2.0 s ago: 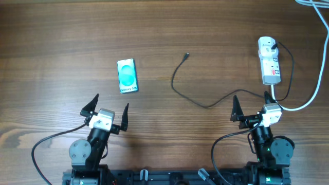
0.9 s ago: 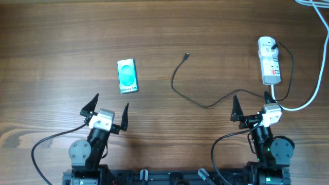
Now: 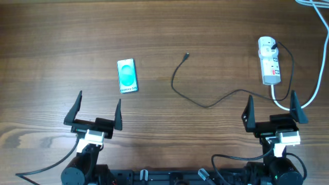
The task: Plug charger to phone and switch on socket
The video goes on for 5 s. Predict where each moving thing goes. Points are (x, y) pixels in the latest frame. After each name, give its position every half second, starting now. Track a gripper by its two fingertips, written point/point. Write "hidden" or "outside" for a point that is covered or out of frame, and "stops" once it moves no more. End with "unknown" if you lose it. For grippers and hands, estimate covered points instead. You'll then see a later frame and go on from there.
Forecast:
robot's left gripper: (83, 91)/(118, 98) (71, 52)/(111, 63) (89, 45)/(117, 46) (114, 72)/(136, 65) (109, 69)/(133, 62) (114, 75)/(136, 69) (116, 77)/(137, 74) (119, 78)/(136, 76) (121, 78)/(135, 76) stops
robot's right gripper: (252, 96)/(292, 91) (266, 55)/(312, 48) (245, 39)/(273, 45) (236, 60)/(259, 71) (235, 63)/(259, 74) (236, 65)/(259, 76) (237, 65)/(260, 76) stops

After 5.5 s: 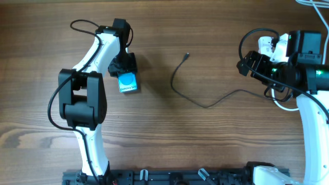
blue-screen smartphone: (126, 75) (127, 74) (128, 74) (128, 75) (129, 78) (129, 78) (129, 78) (128, 74) (127, 67) (128, 63) (137, 62)
robot's left gripper: (121, 76)/(133, 74) (121, 73)/(134, 70) (122, 75)/(135, 73) (121, 78)/(136, 75) (120, 85)/(139, 81) (121, 81)/(139, 77) (122, 81)/(136, 79) (121, 78)/(135, 75) (121, 66)/(134, 63) (121, 66)/(134, 64) (129, 65)/(142, 60)

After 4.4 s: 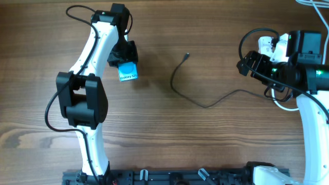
blue-screen smartphone: (126, 63) (135, 63) (143, 59) (149, 52) (155, 45) (157, 42) (157, 42) (157, 42) (156, 54) (158, 62) (159, 64)
robot's left gripper: (121, 66)/(134, 64) (125, 66)/(138, 63) (153, 66)/(162, 54) (166, 61)/(172, 45) (162, 53)/(164, 35) (156, 50)/(157, 32) (156, 50)/(157, 32) (156, 51)/(157, 33) (154, 61)/(158, 44) (155, 70)/(161, 56) (159, 72)/(165, 58)
robot's right gripper: (239, 65)/(263, 76) (239, 65)/(263, 76) (238, 65)/(262, 76) (238, 65)/(263, 76) (238, 65)/(263, 76) (238, 65)/(263, 77) (238, 65)/(263, 77) (238, 65)/(263, 77) (238, 65)/(262, 76) (204, 63)/(226, 70) (162, 64)/(174, 68)

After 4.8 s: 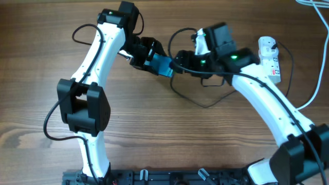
blue-screen smartphone: (159, 64) (160, 64) (164, 61) (174, 54) (203, 53) (215, 49) (213, 44) (209, 41) (205, 40) (203, 39) (175, 41)
robot's left gripper: (159, 72)/(165, 58) (159, 72)/(165, 58) (162, 63)/(162, 63) (160, 63)/(166, 54) (164, 60)/(180, 41) (174, 52)/(186, 34) (198, 47)/(206, 36) (203, 40)/(207, 35) (203, 37)/(206, 34) (204, 36)/(205, 35) (184, 35)/(184, 34)
robot's right gripper: (170, 65)/(187, 69) (158, 66)/(165, 69) (162, 66)/(163, 66) (175, 56)/(175, 56) (219, 55)/(220, 55) (208, 54)/(208, 54) (215, 45)/(215, 45) (209, 44)/(209, 45) (202, 44)/(201, 45) (201, 42)/(198, 47) (201, 44)/(195, 57)

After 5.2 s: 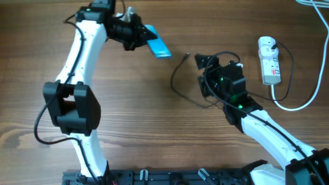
blue-screen smartphone: (156, 42) (121, 33) (125, 35) (128, 36) (128, 36) (128, 37) (128, 38) (128, 39) (131, 40) (142, 39) (142, 40)
black charger cable: (231, 92) (231, 92) (231, 92) (231, 92) (230, 92) (232, 97) (232, 101) (228, 100) (218, 97) (215, 96) (215, 95)
robot's left gripper: (157, 39)/(158, 38) (122, 30)/(122, 29) (124, 31)/(125, 30) (130, 32)/(130, 31) (130, 32)/(130, 32) (130, 33)/(130, 32) (130, 34)/(130, 33) (129, 35)/(129, 34) (133, 36)/(133, 35) (146, 34)/(146, 33) (146, 35)/(146, 35)
robot's right gripper: (196, 57)/(200, 76) (185, 52)/(201, 59) (175, 56)/(193, 61) (183, 56)/(189, 59) (181, 55)/(186, 57) (186, 75)/(187, 75) (182, 84)/(186, 84) (173, 73)/(173, 73) (156, 84)/(156, 84) (151, 80)/(151, 80) (151, 78)/(151, 78)

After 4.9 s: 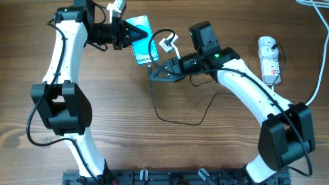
blue-screen smartphone: (142, 40) (142, 42) (142, 41) (141, 41) (141, 41) (141, 41) (141, 40) (141, 39) (141, 38) (145, 50) (149, 61)
robot's left gripper: (146, 35)/(146, 35) (146, 36)/(146, 36) (146, 36)/(147, 36) (146, 35)/(146, 35) (146, 36)/(146, 36) (146, 36)/(146, 35) (146, 35)/(146, 35) (146, 33)/(146, 32) (147, 34)/(147, 33) (150, 42)/(150, 42) (154, 58)/(154, 57)
robot's right gripper: (151, 78)/(151, 78) (151, 78)/(151, 78) (150, 78)/(151, 78) (150, 77)/(150, 77) (150, 77)/(150, 77) (148, 78)/(148, 78) (152, 74)/(152, 74) (150, 70)/(151, 70) (151, 69)/(151, 69) (154, 65)/(158, 66) (160, 67)/(168, 70)

